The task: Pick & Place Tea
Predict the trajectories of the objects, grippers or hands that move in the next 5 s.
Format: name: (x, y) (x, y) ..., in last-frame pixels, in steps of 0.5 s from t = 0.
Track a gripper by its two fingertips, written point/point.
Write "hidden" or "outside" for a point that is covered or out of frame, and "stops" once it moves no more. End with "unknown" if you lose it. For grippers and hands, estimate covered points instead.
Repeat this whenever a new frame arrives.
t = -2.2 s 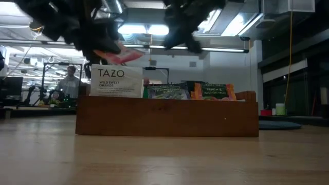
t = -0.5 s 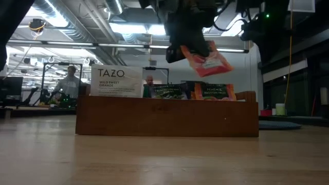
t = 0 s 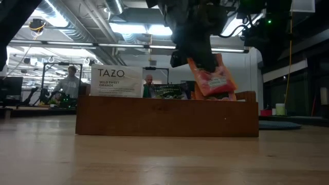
orange peach tea packet: (212, 75) (214, 84) (216, 85) (218, 87) (216, 94) (216, 99) stops
robot's left gripper: (209, 70)/(210, 70) (211, 79)/(211, 79) (211, 82)/(211, 82) (215, 81)/(215, 81) (212, 85)/(215, 80) (204, 70)/(207, 65) (177, 80)/(178, 77) (151, 113)/(151, 111) (156, 118)/(155, 117) (151, 128)/(150, 128) (152, 129)/(152, 129)
robot's right gripper: (266, 70)/(268, 69) (262, 70)/(263, 69) (258, 69)/(260, 69) (256, 69)/(258, 68) (256, 69)/(258, 68) (256, 69)/(258, 68) (251, 69)/(253, 69) (243, 68)/(245, 68) stops

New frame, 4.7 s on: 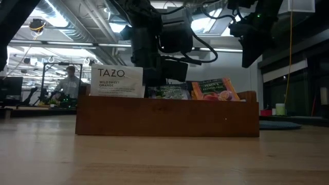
robot's left gripper: (152, 128)/(151, 129) (152, 127)/(152, 127) (129, 123)/(129, 123) (129, 125)/(129, 125) (132, 119)/(132, 119) (127, 87)/(127, 87) (124, 103)/(124, 103) (123, 121)/(124, 121) (127, 124)/(127, 124) (129, 122)/(129, 122) (132, 120)/(132, 120)
robot's right gripper: (243, 68)/(245, 68) (243, 68)/(245, 68) (243, 68)/(245, 68) (222, 54)/(224, 56) (214, 48)/(219, 54) (191, 44)/(196, 53) (167, 64)/(174, 74) (159, 85)/(166, 95) (160, 105)/(168, 113) (157, 106)/(165, 114) (157, 111)/(165, 119)

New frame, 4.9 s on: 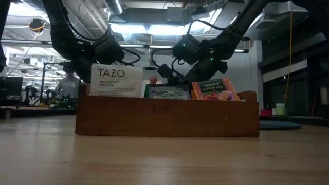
orange peach tea packet: hidden hidden hidden hidden hidden hidden (157, 64) (149, 50) (144, 44) (148, 43) (163, 37)
robot's left gripper: (131, 120)/(131, 120) (133, 119)/(133, 119) (133, 127)/(133, 127) (134, 127)/(134, 127) (135, 121)/(136, 120) (135, 92)/(136, 90) (138, 63)/(139, 53) (136, 63)/(137, 48) (141, 48)/(140, 39) (141, 42)/(141, 42) (145, 35)/(145, 35)
robot's right gripper: (157, 109)/(165, 117) (157, 111)/(163, 117) (159, 113)/(164, 118) (159, 113)/(164, 118) (161, 114)/(161, 115) (164, 88)/(164, 88) (167, 63)/(167, 63) (160, 49)/(160, 49) (156, 43)/(156, 44) (155, 42)/(157, 46) (194, 54)/(197, 58)

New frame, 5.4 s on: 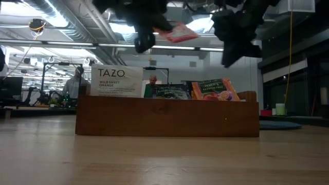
orange peach tea packet: (175, 33) (210, 54) (218, 73) (218, 81) (217, 87) (215, 94) (215, 97) (215, 98) stops
robot's left gripper: (170, 30)/(170, 30) (201, 49)/(201, 49) (211, 70)/(211, 70) (208, 81)/(208, 81) (208, 85)/(209, 84) (206, 80)/(210, 76) (191, 58)/(194, 52) (123, 80)/(127, 76) (98, 113)/(101, 111) (94, 122)/(98, 120) (100, 129)/(102, 129)
robot's right gripper: (220, 65)/(223, 67) (251, 73)/(254, 73) (254, 73)/(256, 73) (254, 73)/(256, 73) (253, 73)/(256, 73) (253, 73)/(256, 73) (247, 71)/(249, 71) (209, 49)/(211, 52) (173, 55)/(175, 60) (160, 64)/(163, 70) (162, 66)/(164, 71)

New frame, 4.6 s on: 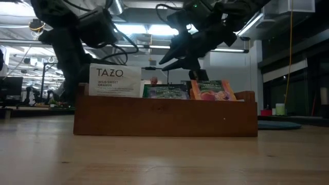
orange peach tea packet: hidden hidden hidden hidden hidden hidden hidden hidden (156, 77) (196, 38) (213, 31)
robot's left gripper: (94, 127)/(98, 126) (103, 128)/(105, 128) (112, 129)/(112, 129) (113, 129)/(113, 129) (121, 126)/(121, 126) (127, 122)/(127, 122) (127, 122)/(127, 122) (126, 121)/(127, 120) (131, 84)/(132, 83) (122, 73)/(123, 72) (122, 73)/(123, 72)
robot's right gripper: (160, 64)/(163, 70) (162, 69)/(165, 74) (164, 88)/(167, 93) (157, 108)/(167, 119) (155, 107)/(166, 119) (149, 111)/(160, 123) (150, 114)/(156, 121) (148, 109)/(149, 110) (160, 74)/(160, 74) (199, 32)/(199, 32) (218, 24)/(218, 24)

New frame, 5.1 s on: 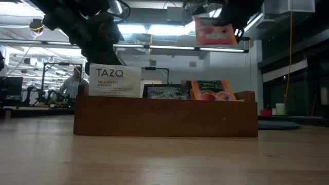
orange peach tea packet: (215, 31) (215, 75) (218, 86) (220, 89) stops
robot's left gripper: (122, 73)/(123, 72) (122, 73)/(123, 72) (122, 73)/(123, 72) (122, 73)/(123, 72) (123, 74)/(123, 72) (126, 71)/(127, 70) (139, 58)/(139, 57) (155, 67)/(156, 66) (161, 82)/(162, 82) (163, 94)/(163, 94) (162, 98)/(162, 98)
robot's right gripper: (219, 26)/(219, 27) (219, 64)/(219, 64) (215, 83)/(215, 83) (223, 83)/(221, 84) (224, 74)/(219, 83) (204, 37)/(204, 50) (184, 46)/(189, 53) (189, 57)/(194, 63) (190, 59)/(195, 64) (192, 60)/(197, 66) (192, 61)/(197, 66)

